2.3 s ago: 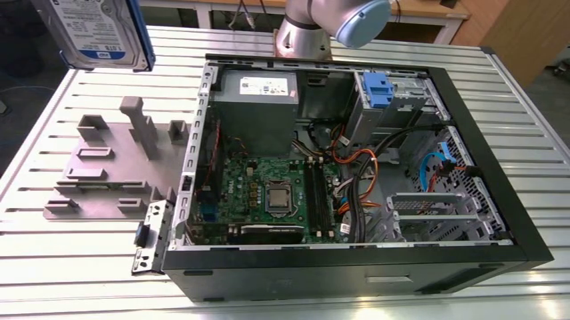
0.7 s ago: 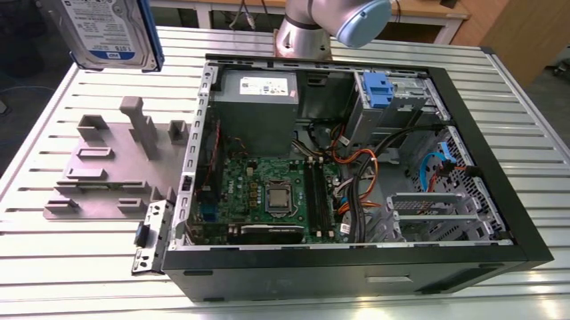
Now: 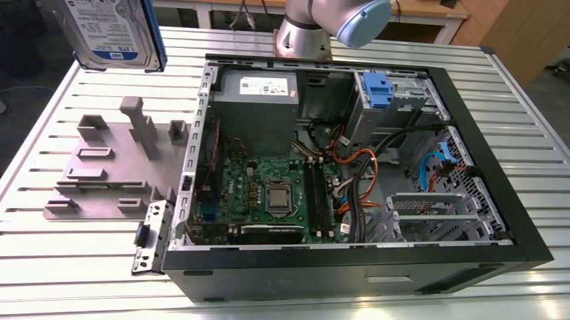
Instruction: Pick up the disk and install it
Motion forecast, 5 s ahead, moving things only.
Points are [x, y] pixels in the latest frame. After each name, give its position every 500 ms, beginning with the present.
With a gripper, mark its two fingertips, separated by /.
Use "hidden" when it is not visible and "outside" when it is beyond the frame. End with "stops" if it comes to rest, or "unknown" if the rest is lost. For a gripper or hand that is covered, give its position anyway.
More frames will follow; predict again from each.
hard disk in blue caddy: [106, 5] [109, 6] [112, 7] [114, 8] [116, 9] [118, 10] [124, 10] [130, 11] [133, 13] [136, 16] [140, 18]

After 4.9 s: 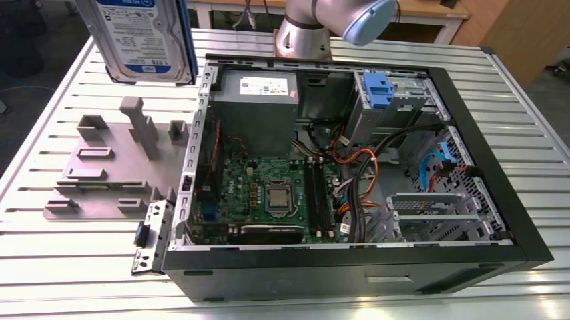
hard disk in blue caddy: [139, 18] [143, 19] [147, 19] [149, 19] [151, 19] [153, 19] [154, 19] [156, 19] [158, 19] stops

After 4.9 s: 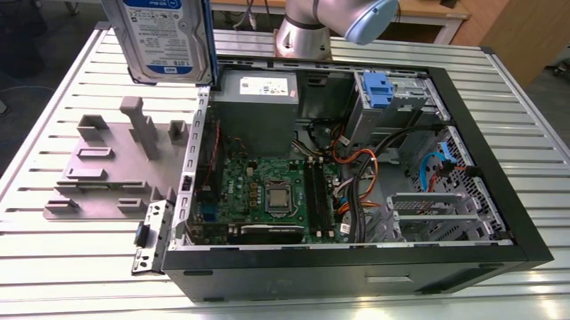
hard disk in blue caddy: [162, 19] [165, 19] [167, 19] [169, 19] [171, 19] [174, 19] [178, 19] [183, 19] [187, 19] [192, 19] [196, 20]
gripper: outside outside outside outside outside outside outside outside outside outside outside/[156, 0]

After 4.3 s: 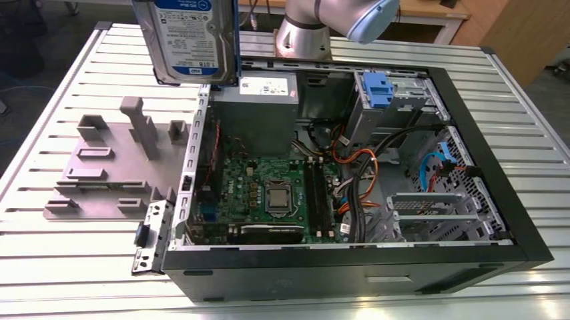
hard disk in blue caddy: [190, 19] [194, 19] [199, 20] [204, 22] [208, 27] [213, 33] [221, 38] [242, 43] [256, 45] [270, 46] [283, 48]
gripper: outside outside/[153, 0] outside/[160, 1] outside/[165, 2] outside/[167, 7] [174, 3]/[169, 16] [191, 8]/[187, 21] [210, 11]/[207, 25] [225, 14]/[223, 27] [244, 16]/[243, 29] [254, 18]/[253, 31]

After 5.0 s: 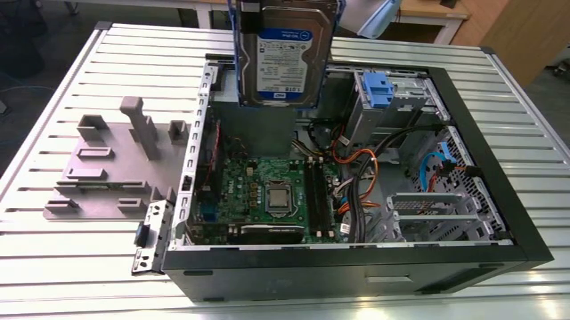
hard disk in blue caddy: [283, 48] [284, 48] [285, 49] [286, 49] [291, 50] [299, 50] [308, 52] [312, 52] stops
gripper: [254, 18]/[253, 31] [255, 18]/[254, 31] [255, 18]/[254, 31] [255, 18]/[255, 31] [262, 19]/[261, 32] [269, 20]/[269, 33] [278, 21]/[278, 34] [283, 22]/[283, 35] stops

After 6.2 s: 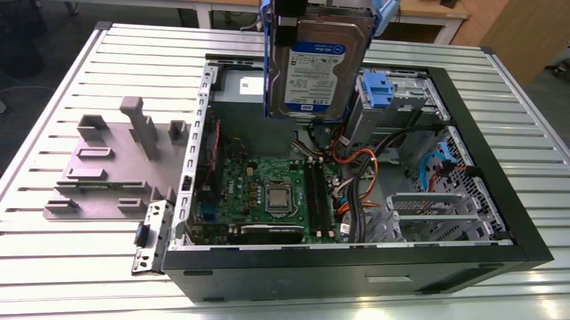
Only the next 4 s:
hard disk in blue caddy: [316, 60] [317, 64] [318, 68] [319, 71] [320, 76] [321, 81] [327, 83] [335, 84] [342, 85]
gripper: [286, 29]/[286, 43] [286, 32]/[287, 46] [287, 35]/[287, 49] [287, 39]/[287, 53] [287, 43]/[288, 58] [288, 48]/[289, 63] [291, 50]/[292, 66] [301, 51]/[302, 67] [312, 52]/[313, 68]

